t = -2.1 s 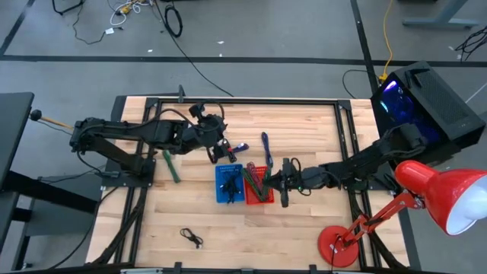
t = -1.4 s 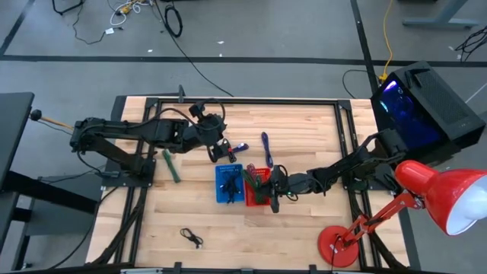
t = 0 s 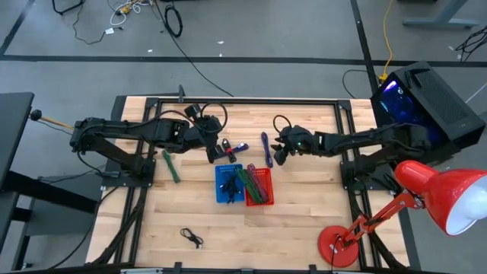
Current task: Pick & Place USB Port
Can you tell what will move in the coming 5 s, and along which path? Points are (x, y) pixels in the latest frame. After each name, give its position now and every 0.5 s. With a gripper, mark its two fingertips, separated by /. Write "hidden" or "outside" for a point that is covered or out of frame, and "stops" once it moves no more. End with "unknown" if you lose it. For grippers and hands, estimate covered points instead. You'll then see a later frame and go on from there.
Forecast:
purple coiled cable: (267, 150) (267, 150) (267, 150) (267, 148) (266, 140) (259, 159) (263, 175) (259, 180) stops
robot's right gripper: (271, 146)/(275, 140) (264, 146)/(267, 140) (265, 147)/(269, 142) (265, 148)/(268, 144) (263, 139)/(263, 139) (257, 157)/(257, 156) (264, 174)/(264, 174) (257, 178)/(257, 178) (258, 179)/(259, 179) (258, 180)/(260, 178) (259, 174)/(263, 169)

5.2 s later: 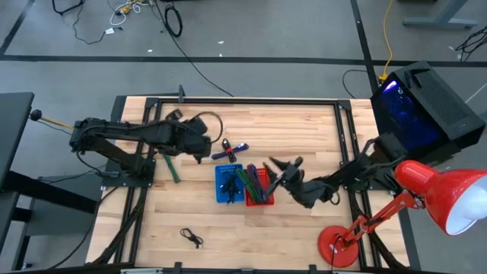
green coiled cable: (171, 166) hidden hidden hidden hidden (175, 160) (201, 148) (242, 143) (253, 150) (254, 144) (255, 146)
robot's left gripper: (195, 127)/(198, 131) (170, 154)/(174, 156) (173, 166)/(178, 166) (174, 174)/(179, 174) (171, 178)/(176, 178) (176, 179)/(176, 179) (188, 154)/(188, 154) (242, 158)/(242, 159) (241, 157)/(241, 157) (246, 160)/(246, 160) (245, 155)/(245, 155)
robot's right gripper: (262, 164)/(267, 159) (274, 146)/(281, 141) (266, 157)/(272, 151) (263, 164)/(267, 157) (263, 164)/(267, 157) (263, 165)/(267, 158) (263, 165)/(267, 158) (259, 161)/(262, 154) (252, 159)/(254, 151) (252, 150)/(255, 143) (251, 157)/(253, 149)

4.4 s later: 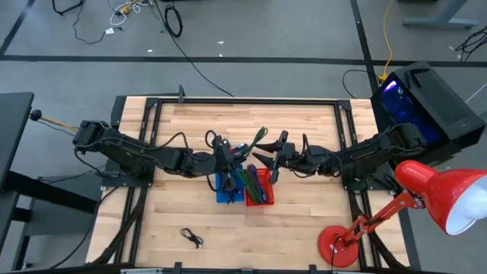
green coiled cable: (254, 143) (254, 146) (255, 148) (255, 151) (256, 158) (259, 173) (263, 188) (260, 187) (257, 185) (255, 184) (254, 183)
robot's left gripper: (246, 160)/(246, 160) (245, 155)/(245, 155) (245, 159)/(245, 160) (246, 163)/(246, 164) (245, 161)/(245, 163) (230, 144)/(231, 146) stops
robot's right gripper: (252, 152)/(255, 144) (251, 157)/(253, 150) (251, 157)/(253, 149) (252, 154)/(253, 148) (252, 152)/(252, 152) (260, 170)/(260, 169) (262, 189)/(262, 189) (257, 188)/(257, 188) (255, 182)/(255, 182) (258, 182)/(258, 181) (257, 182)/(258, 178)

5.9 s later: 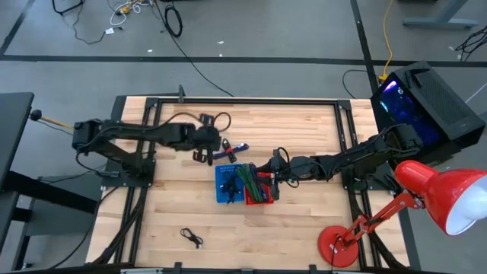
black cable with red tie: (229, 150) (229, 150) (229, 150) (229, 150) (229, 150) hidden (224, 149) (221, 149) (229, 168) (237, 171) (234, 174)
robot's left gripper: (214, 136)/(214, 138) (230, 145)/(229, 146) (230, 151)/(230, 151) (232, 148)/(228, 153) (233, 153)/(228, 158) (232, 156)/(231, 157) (232, 148)/(231, 149) (225, 137)/(225, 138) (235, 164)/(235, 164) (239, 171)/(239, 171) (239, 173)/(239, 174)

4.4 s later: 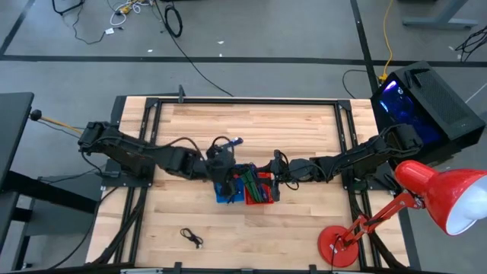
black cable with red tie: (238, 170) (234, 173) (230, 175) (227, 175) stops
robot's left gripper: (239, 170)/(239, 170) (240, 173)/(240, 173) (233, 172)/(233, 173) (225, 172)/(226, 172) (221, 167)/(224, 169) (217, 164)/(222, 167) (210, 211)/(209, 216) (189, 231)/(188, 235) (190, 239)/(189, 242) (185, 234)/(185, 238) (188, 232)/(187, 239)

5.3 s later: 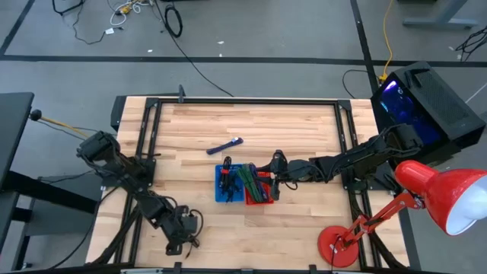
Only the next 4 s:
black coiled cable: (189, 240) (192, 236) (210, 212) (223, 186) (231, 179) (230, 183) stops
robot's left gripper: (188, 235)/(186, 242) (190, 236)/(190, 236) (205, 213)/(205, 213) (212, 180)/(212, 180) (229, 177)/(229, 177) (227, 184)/(227, 184) (225, 186)/(226, 187) (224, 177)/(227, 180) (215, 145)/(218, 149)

